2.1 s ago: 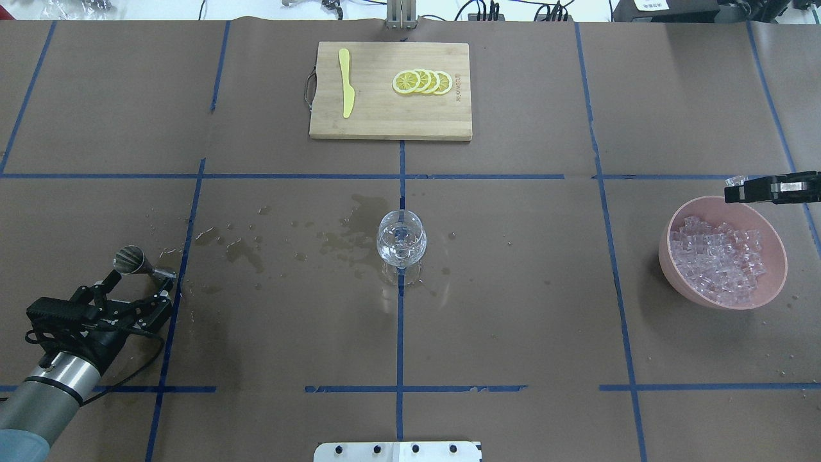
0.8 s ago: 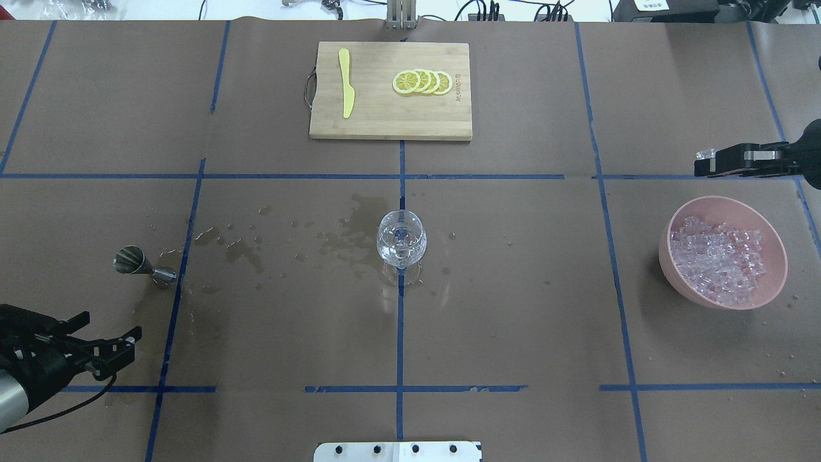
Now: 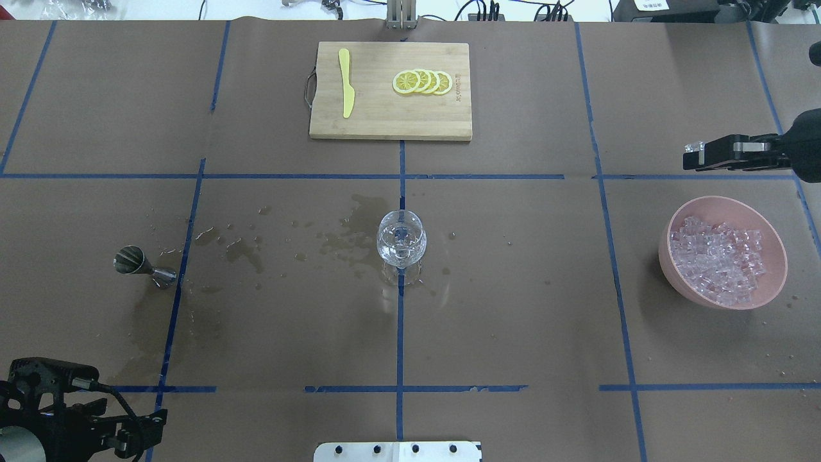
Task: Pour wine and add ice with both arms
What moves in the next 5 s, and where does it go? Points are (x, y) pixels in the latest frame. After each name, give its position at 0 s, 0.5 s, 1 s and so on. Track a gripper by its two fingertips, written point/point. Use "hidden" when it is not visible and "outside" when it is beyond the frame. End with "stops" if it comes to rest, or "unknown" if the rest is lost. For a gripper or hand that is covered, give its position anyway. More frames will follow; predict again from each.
clear ice cube: (693, 149) (657, 158) (599, 163) (514, 179) (448, 193) (393, 204) (377, 209) (377, 218) (374, 221) (395, 237) (401, 240)
robot's left gripper: (108, 404)/(164, 414) (125, 403)/(182, 413) (129, 344)/(185, 357) (87, 271)/(143, 291) (25, 188)/(81, 217) outside/(15, 157) outside outside outside outside outside
robot's right gripper: (684, 162)/(694, 163) (655, 168)/(665, 170) (598, 173)/(608, 175) (513, 184)/(524, 186) (442, 214)/(455, 215) (402, 218)/(415, 219) (394, 223)/(406, 224) (396, 232)/(409, 233) (393, 236)/(408, 238) (376, 230)/(429, 238) (397, 219)/(457, 229)

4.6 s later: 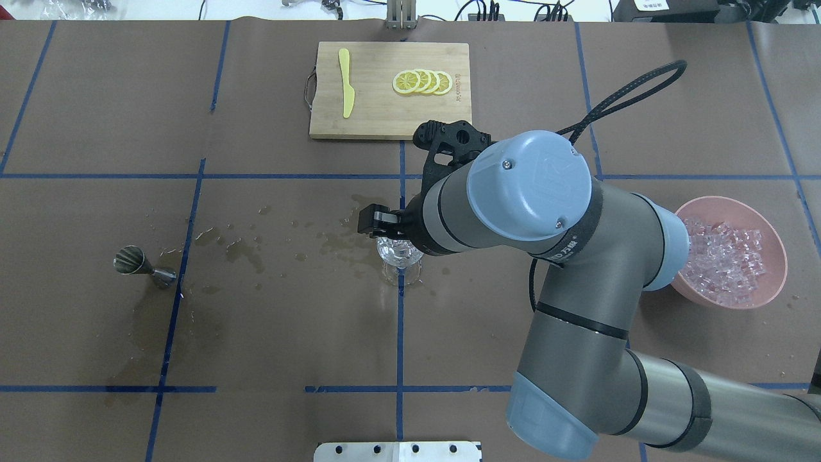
robot's right gripper: (376, 230)/(431, 238) (407, 212)/(468, 223) (485, 165)/(547, 171) (586, 148)/(647, 142) (703, 143)/(761, 128) (808, 141)/outside outside outside outside outside outside

